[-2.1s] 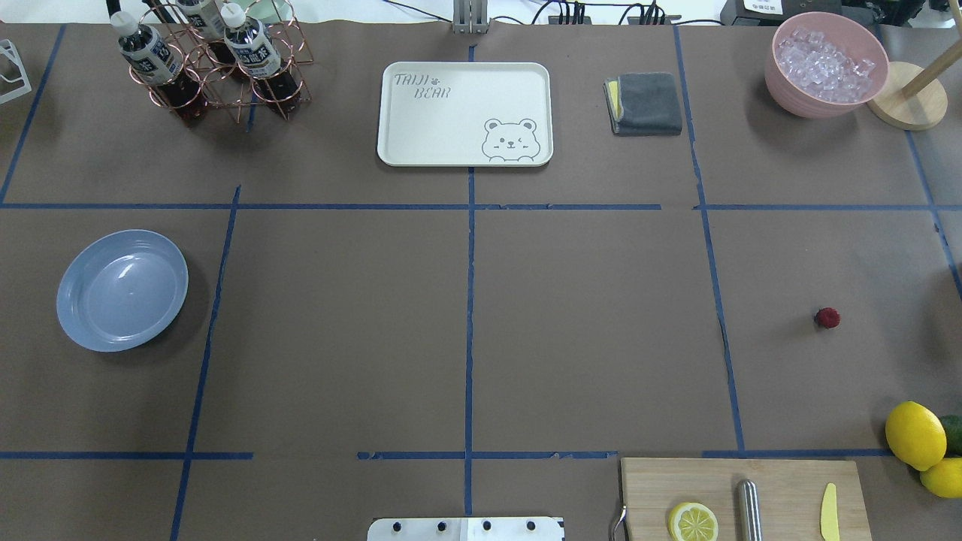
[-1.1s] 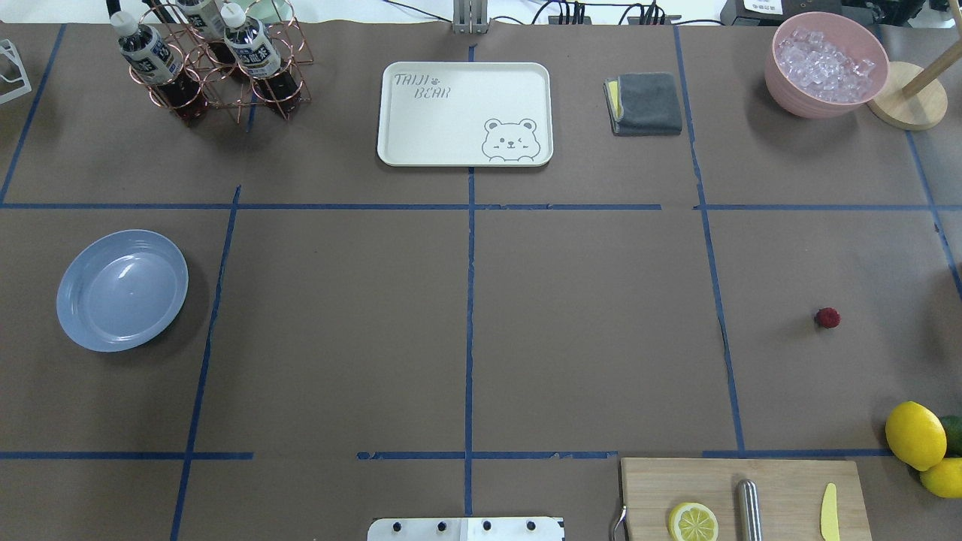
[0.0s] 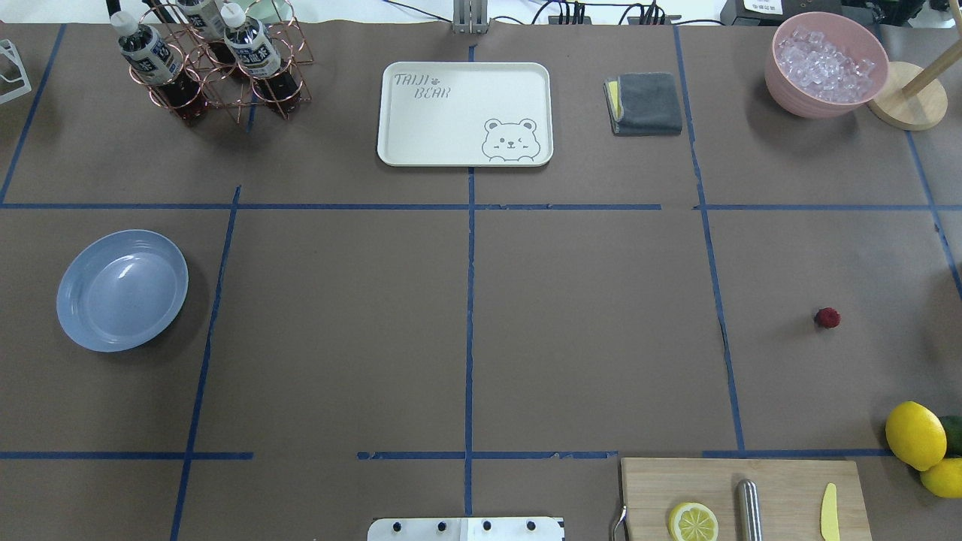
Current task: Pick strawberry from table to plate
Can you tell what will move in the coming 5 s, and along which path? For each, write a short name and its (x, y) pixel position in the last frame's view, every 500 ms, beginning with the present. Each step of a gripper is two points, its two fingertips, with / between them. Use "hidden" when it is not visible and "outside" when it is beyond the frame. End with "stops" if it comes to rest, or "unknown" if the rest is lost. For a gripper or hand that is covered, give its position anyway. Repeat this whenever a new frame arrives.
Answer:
blue plate: (122, 290) (122, 290) (122, 290) (122, 290) (126, 290) (166, 276) (236, 248) (315, 240) (419, 281) (466, 310) (471, 320)
robot's left gripper: outside outside/(12, 226) (17, 263)/(50, 263) (38, 282)/(70, 283) (57, 288)/(76, 289) (74, 289)/(76, 289) (135, 270)/(137, 270) (277, 238)/(279, 238) (382, 285)/(384, 284) (404, 317)/(406, 316) (395, 319)/(418, 318)

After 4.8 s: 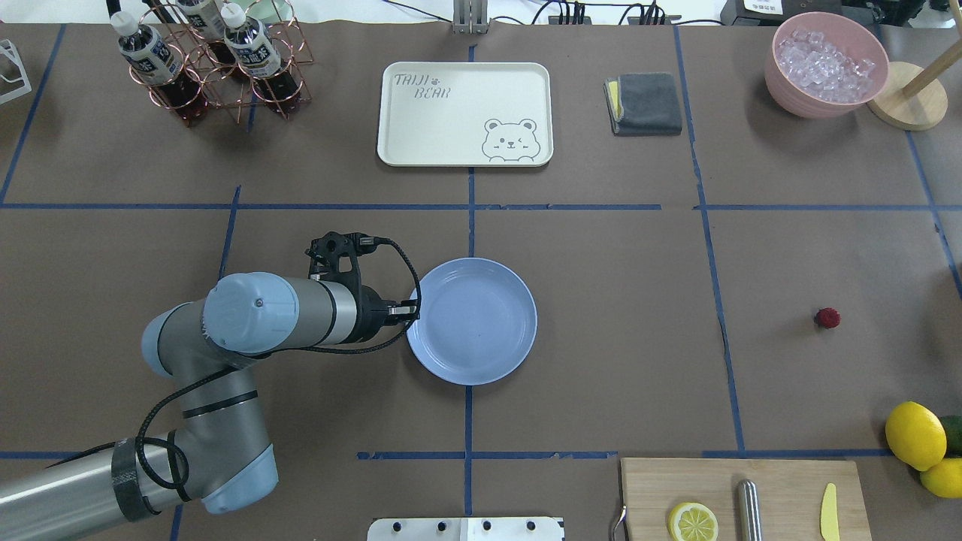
robot's left gripper: (407, 320)/(409, 320) (363, 294)/(401, 295) (201, 177)/(261, 187) outside/(7, 123) outside outside outside outside stops
robot's right gripper: outside outside outside outside (902, 232)/(949, 223) (829, 281)/(882, 272) (802, 308)/(852, 298) (802, 322)/(845, 313) stops

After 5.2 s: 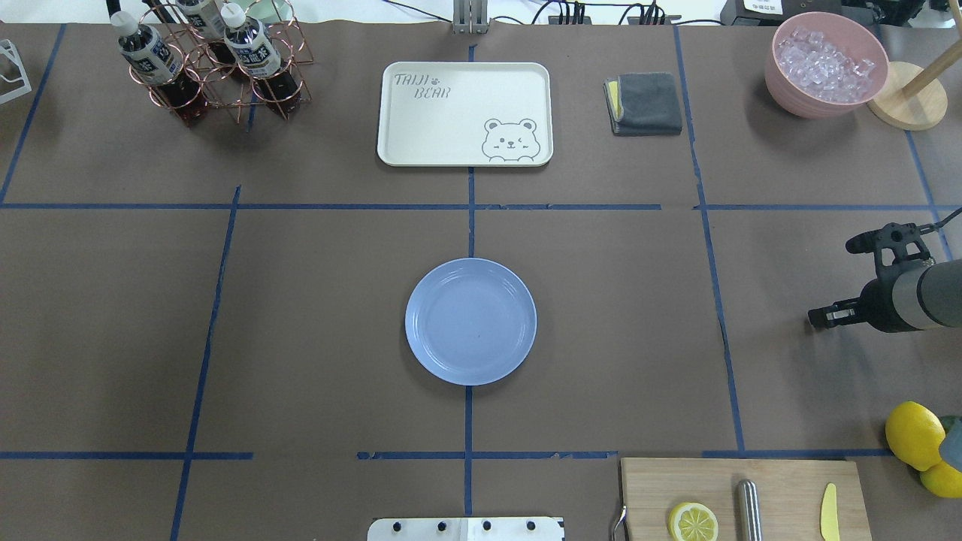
red strawberry: hidden hidden (750, 280) (605, 262) hidden hidden hidden hidden hidden hidden hidden
robot's right gripper: (807, 318)/(841, 311) (802, 310)/(820, 307) (737, 278)/(755, 276) (589, 250)/(610, 251) (484, 271)/(504, 273) (465, 296)/(483, 298) (464, 303)/(482, 305) (462, 315)/(481, 317) (462, 326)/(481, 328) (454, 325)/(488, 328) (484, 252)/(544, 256)

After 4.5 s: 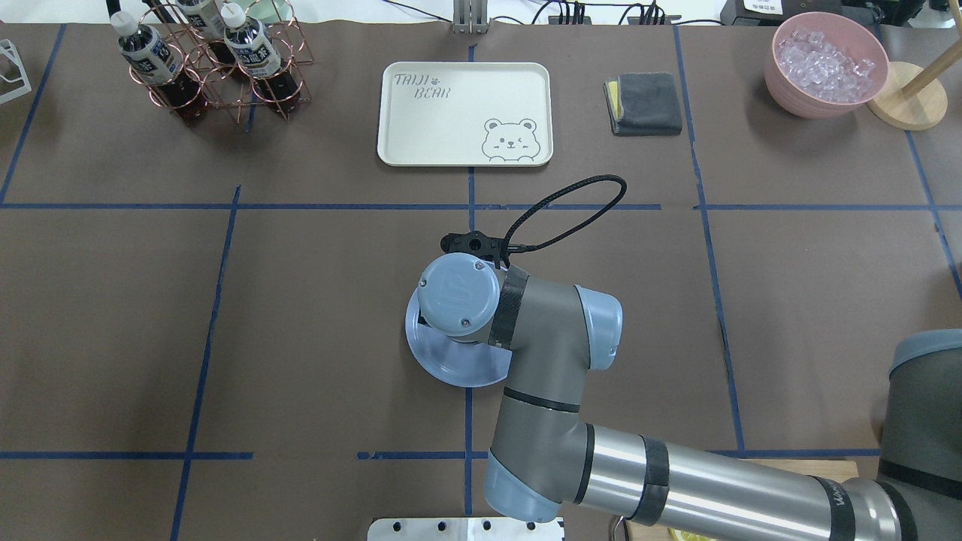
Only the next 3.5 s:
robot's right gripper: (455, 325)/(488, 329) (478, 257)/(538, 262) (665, 152)/(727, 144) (905, 152)/outside outside outside stops

